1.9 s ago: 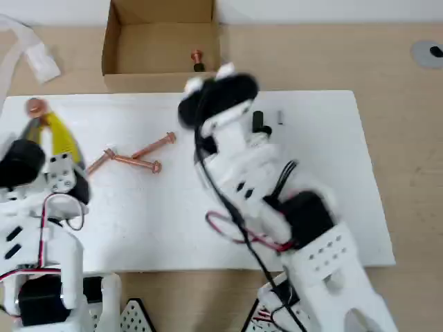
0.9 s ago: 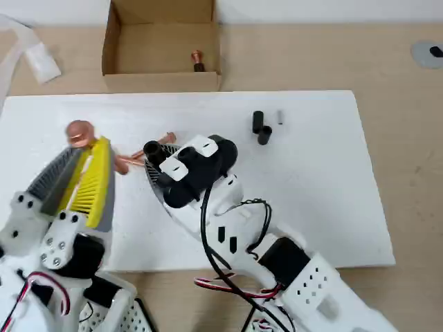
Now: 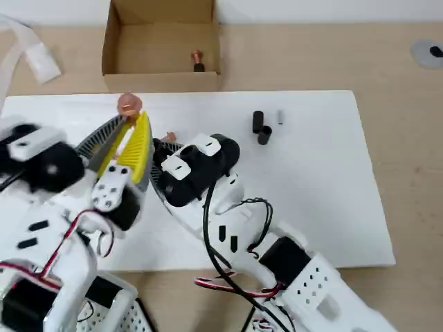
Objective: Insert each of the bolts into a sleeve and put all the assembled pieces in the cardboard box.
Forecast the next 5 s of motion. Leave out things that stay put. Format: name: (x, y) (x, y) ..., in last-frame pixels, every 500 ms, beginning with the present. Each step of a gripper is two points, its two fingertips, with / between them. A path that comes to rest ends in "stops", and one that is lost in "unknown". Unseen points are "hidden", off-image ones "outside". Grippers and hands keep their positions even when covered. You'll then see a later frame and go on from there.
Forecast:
copper bolt: (133, 120) (137, 118) (144, 119) (150, 124) (155, 116) (162, 63) hidden hidden hidden (182, 72) (181, 71)
black sleeve: (158, 151) (159, 151) (163, 155) (166, 157) (165, 156) hidden (171, 15) hidden hidden (183, 74) (182, 73)
left gripper: (127, 116)/(145, 113) (130, 114)/(147, 111) (137, 115)/(154, 114) (142, 119)/(159, 120) (129, 132)/(147, 131) (94, 134)/(112, 133) (58, 122)/(70, 122) (55, 122)/(64, 122) (64, 136)/(79, 135) (70, 147)/(90, 150) (76, 160)/(92, 175)
right gripper: (150, 158)/(165, 143) (150, 157)/(165, 142) (155, 161)/(169, 145) (159, 164)/(172, 146) (158, 139)/(171, 124) (154, 81)/(170, 71) (164, 30)/(179, 24) (177, 48)/(191, 44) (180, 63)/(195, 59) (185, 65)/(204, 59) (195, 48)/(216, 39)

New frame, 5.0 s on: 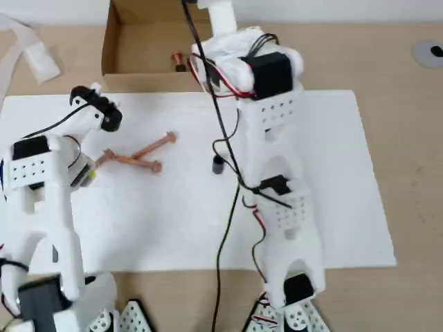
copper bolt: (96, 165) (96, 165) (96, 165) (71, 147) (45, 130) hidden hidden hidden hidden hidden hidden
copper bolt: (137, 163) (137, 163) (137, 163) (140, 167) (143, 171) stops
left gripper: (76, 160)/(92, 175) (86, 157)/(102, 173) (91, 159)/(104, 169) (67, 142)/(78, 151) (42, 125)/(51, 133) (39, 148)/(52, 150) (39, 153)/(53, 155) stops
right gripper: (195, 48)/(216, 39) (196, 46)/(217, 38) (196, 46)/(217, 38) (192, 58)/(214, 50) (189, 69)/(210, 63) (239, 100)/(261, 97) (245, 116)/(267, 113) (246, 121)/(268, 117) (249, 123)/(270, 120) (249, 124)/(271, 121) (248, 126)/(269, 123)

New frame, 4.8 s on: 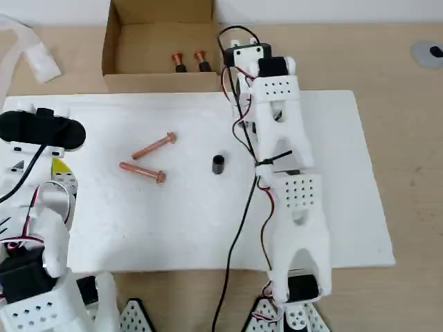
copper bolt: hidden hidden hidden hidden hidden hidden (43, 158) (39, 153) (50, 142) (85, 125) (121, 109)
black sleeve: (258, 122) hidden hidden hidden hidden hidden (199, 39) hidden hidden hidden hidden
left gripper: (40, 154)/(54, 156) (40, 154)/(54, 156) (40, 154)/(54, 156) (40, 154)/(54, 156) (40, 154)/(54, 156) (39, 155)/(53, 157) (37, 150)/(51, 151) (34, 144)/(48, 142) (45, 135)/(60, 132) (80, 120)/(95, 119) (114, 106)/(131, 105)
right gripper: (248, 124)/(270, 122) (247, 129)/(268, 126) (248, 130)/(267, 127) (251, 127)/(266, 125) (255, 125)/(268, 123) (246, 122)/(258, 119) (212, 75)/(225, 71) (190, 59)/(205, 53) (185, 86)/(201, 78) (185, 120)/(200, 110) (184, 154)/(199, 142)

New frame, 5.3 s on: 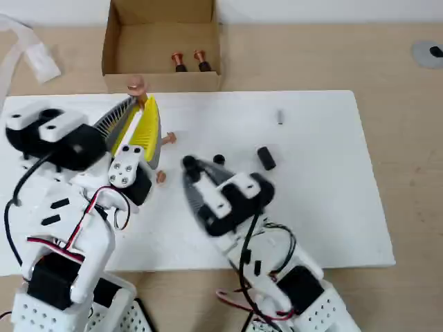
copper bolt: (142, 100) (163, 116) (170, 124) (160, 122) (160, 122) (161, 127) (163, 130) (165, 132) (166, 143) (168, 154) (190, 166)
black sleeve: (192, 168) (179, 177) (179, 178) (179, 176) (178, 178) (178, 179) (178, 180) (178, 181) (179, 180) (180, 179) (190, 174)
left gripper: (135, 98)/(152, 97) (157, 115)/(172, 116) (164, 124)/(179, 125) (154, 121)/(168, 119) (154, 122)/(169, 120) (155, 127)/(170, 127) (156, 131)/(171, 131) (158, 133)/(173, 133) (159, 143)/(174, 144) (159, 152)/(176, 154) (161, 166)/(186, 171)
right gripper: (184, 174)/(199, 162) (172, 186)/(185, 167) (173, 187)/(186, 167) (172, 185)/(186, 167) (171, 186)/(185, 168) (170, 188)/(184, 169) (171, 189)/(184, 170) (171, 189)/(184, 171) (172, 189)/(185, 170) (173, 188)/(186, 169) (182, 180)/(199, 164)

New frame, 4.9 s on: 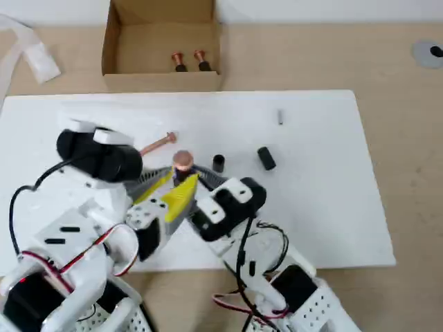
copper bolt: (183, 168) (214, 158) (202, 77) (176, 25) hidden hidden (190, 71) stops
black sleeve: (183, 176) (216, 165) hidden (180, 32) hidden hidden (190, 71) stops
left gripper: (172, 168)/(197, 174) (118, 156)/(139, 160) (91, 156)/(107, 158) (92, 158)/(107, 160) (94, 164)/(110, 166) (94, 168)/(111, 170) (82, 180)/(103, 182) (101, 149)/(116, 160) (116, 146)/(129, 156) (131, 144)/(143, 153) (146, 141)/(156, 149)
right gripper: (176, 185)/(192, 167) (204, 163)/(224, 152) (188, 90)/(207, 81) (175, 42)/(190, 36) (185, 61)/(199, 56) (184, 71)/(201, 66) (204, 72)/(224, 66) (285, 45)/(308, 41) (288, 76)/(309, 71) (291, 107)/(310, 100) (293, 138)/(311, 129)

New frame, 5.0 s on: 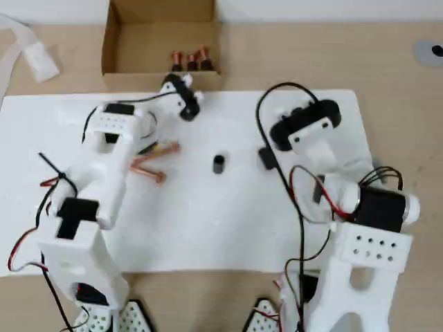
copper bolt: (157, 154) (159, 162) (160, 166) (160, 166) (160, 166) (160, 166) hidden (164, 155) (164, 154) hidden hidden
left gripper: (146, 141)/(156, 149) (145, 127)/(154, 138) (142, 139)/(147, 154) (157, 157)/(157, 172) (166, 159)/(165, 174) (170, 161)/(169, 176) (171, 163)/(171, 176) (174, 155)/(173, 165) (173, 149)/(173, 160) (173, 145)/(175, 156) (176, 107)/(182, 117)

